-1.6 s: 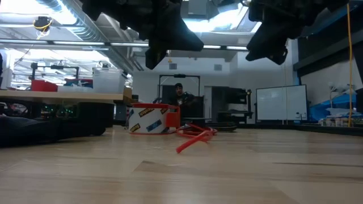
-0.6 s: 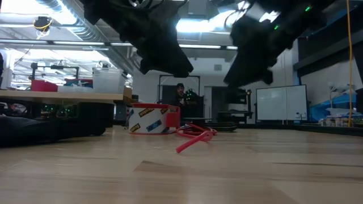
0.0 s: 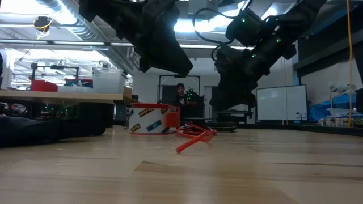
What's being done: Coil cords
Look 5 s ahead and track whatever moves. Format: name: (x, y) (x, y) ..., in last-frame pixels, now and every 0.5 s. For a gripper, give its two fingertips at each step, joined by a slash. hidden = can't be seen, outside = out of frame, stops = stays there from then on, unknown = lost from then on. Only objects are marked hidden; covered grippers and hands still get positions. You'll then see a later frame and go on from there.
black spool: (196, 124) (193, 124) (191, 123) (188, 123) (188, 124) (185, 122) (185, 117) (189, 96) (197, 49) (212, 16) (228, 1)
red cord: (196, 134) (193, 134) (191, 133) (189, 133) (189, 133) (187, 133) (185, 129) (186, 112) (191, 72) (203, 41) (218, 23)
red packing tape dispenser: (154, 119) (152, 119) (151, 119) (150, 119) (150, 119) (147, 119) (143, 118) stops
robot's left gripper: (188, 74)/(191, 70) (188, 74)/(191, 70) (188, 73)/(191, 70) (188, 74)/(191, 70) (188, 74)/(191, 70) (188, 74)/(191, 70) (180, 82)/(183, 79) (177, 76)/(179, 73) (178, 67)/(181, 63) (179, 68)/(182, 62) (209, 45)/(213, 40)
robot's right gripper: (210, 103)/(214, 109) (212, 106)/(216, 112) (205, 117)/(209, 123) (198, 110)/(202, 118) (197, 111)/(202, 118) (191, 114)/(195, 121) (191, 114)/(191, 115) (193, 95)/(193, 95) (202, 50)/(202, 51) outside outside

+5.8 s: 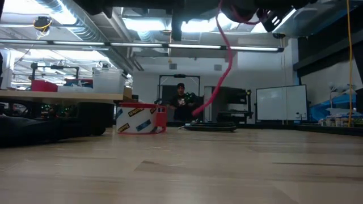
black spool: (239, 7) (240, 8) (241, 8) (240, 9) (238, 7) (236, 7) (228, 5) (218, 4) (209, 2) hidden hidden
red cord: (230, 37) (235, 40) (240, 43) (237, 43) (232, 42) (231, 42) (222, 40) (212, 37) (202, 34) stops
robot's left gripper: (227, 0)/outside outside (219, 22)/(222, 15) (221, 16)/(224, 8) (222, 8)/outside (224, 3)/(224, 2) (224, 4)/(224, 4) (206, 5)/(206, 5) outside outside outside
robot's right gripper: (255, 6)/(255, 6) (260, 18)/(260, 18) (261, 13)/(261, 14) (260, 5)/(259, 5) (257, 7)/(256, 8) outside/(256, 0) outside/(253, 3) outside/(255, 3) (235, 16)/(233, 25) (213, 40)/(214, 47) (205, 30)/(207, 38)

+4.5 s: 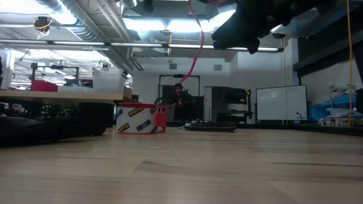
black spool: hidden hidden hidden hidden (205, 2) (203, 9) (201, 17) (202, 25) (201, 42) (202, 41) (204, 41)
red cord: (200, 35) (201, 33) (206, 34) (211, 35) (222, 30) (233, 33) (228, 32) (214, 28) (207, 40) (205, 42) (202, 39)
robot's left gripper: outside outside outside outside outside (192, 6)/(192, 6) (190, 14)/(190, 14) (192, 24)/(192, 24) (191, 41)/(191, 41) (192, 39)/(192, 39) (194, 40)/(194, 40)
robot's right gripper: (213, 40)/(214, 47) (205, 30)/(207, 38) (199, 34)/(201, 40) (207, 49)/(207, 50) (231, 48)/(232, 49) (255, 53)/(255, 53) (261, 47)/(261, 47) (237, 18)/(237, 18) (229, 10)/(229, 10) (224, 11)/(224, 12) (205, 9)/(205, 9)

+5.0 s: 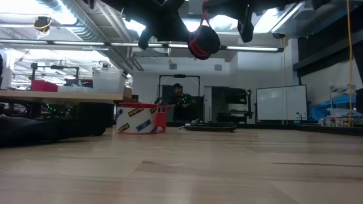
black spool: (204, 41) (216, 35) (215, 31) (214, 28) (214, 25) (215, 23) (216, 22) (215, 22) (211, 23) (212, 11) (212, 10)
red cord: (202, 39) (205, 40) (209, 44) (213, 47) (216, 48) (216, 47) (211, 40) (203, 33) (201, 32) (203, 17) (201, 18)
robot's left gripper: (194, 40)/(194, 40) (205, 34)/(205, 34) (206, 26)/(206, 26) (202, 22)/(202, 22) (202, 24)/(202, 24) (202, 23)/(202, 23) (204, 19)/(204, 19) (204, 21)/(204, 21) (201, 19)/(201, 19) (201, 10)/(201, 10) (201, 10)/(201, 10)
robot's right gripper: (205, 9)/(205, 9) (200, 18)/(200, 19) (207, 40)/(207, 41) (217, 62)/(217, 62) (222, 69)/(222, 69) (222, 69)/(224, 71) (222, 69)/(224, 72) (225, 70)/(226, 74) (218, 47)/(221, 52) (200, 41)/(203, 47) (197, 36)/(200, 43)

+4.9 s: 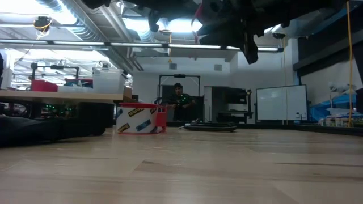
black spool: (212, 10) (212, 9) (212, 6) (213, 6) (213, 7) (213, 10) (213, 14) (212, 19) (211, 22) (208, 17) (208, 16)
red cord: (201, 18) (201, 16) (201, 15) (201, 15) (201, 15) (201, 18) (202, 23) (202, 28) (202, 29) (200, 24) (199, 24)
robot's left gripper: (201, 10)/(201, 10) (201, 9)/(201, 9) (202, 7)/(202, 7) (201, 4)/(201, 4) (201, 4)/(201, 4) (203, 1)/(203, 1) (201, 17)/(201, 17) (201, 17)/(201, 17) (200, 20)/(200, 20) (199, 17)/(199, 17) (199, 16)/(199, 16)
robot's right gripper: (197, 36)/(200, 43) (198, 37)/(201, 44) (198, 36)/(201, 42) (194, 39)/(198, 46) (193, 41)/(195, 46) (198, 55)/(198, 55) (222, 60)/(222, 61) (229, 60)/(229, 61) (224, 51)/(226, 59) (201, 36)/(207, 51) (189, 38)/(196, 54)

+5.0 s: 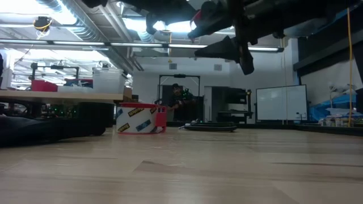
black spool: (208, 16) (208, 16) (208, 16) (210, 19) (208, 33) (204, 47) (200, 52) (204, 39) (205, 34) (205, 34) (205, 37)
red cord: (199, 24) (199, 24) (199, 24) (201, 35) (202, 52) (196, 55) (189, 60) (194, 48) (197, 43) (197, 45) (198, 51)
robot's left gripper: (199, 16)/(199, 16) (199, 16)/(199, 16) (199, 16)/(199, 16) (200, 16)/(200, 16) (198, 30)/(198, 30) (194, 43)/(194, 43) (190, 47)/(190, 47) (195, 35)/(195, 35) (196, 31)/(196, 31) stops
robot's right gripper: (189, 38)/(196, 54) (189, 40)/(193, 52) (190, 45)/(191, 46) (197, 64)/(197, 64) (214, 84)/(214, 84) (222, 71)/(222, 72) (222, 70)/(224, 74) (201, 55)/(206, 69) (187, 53)/(193, 69) (187, 54)/(190, 64) (191, 64)/(191, 65)

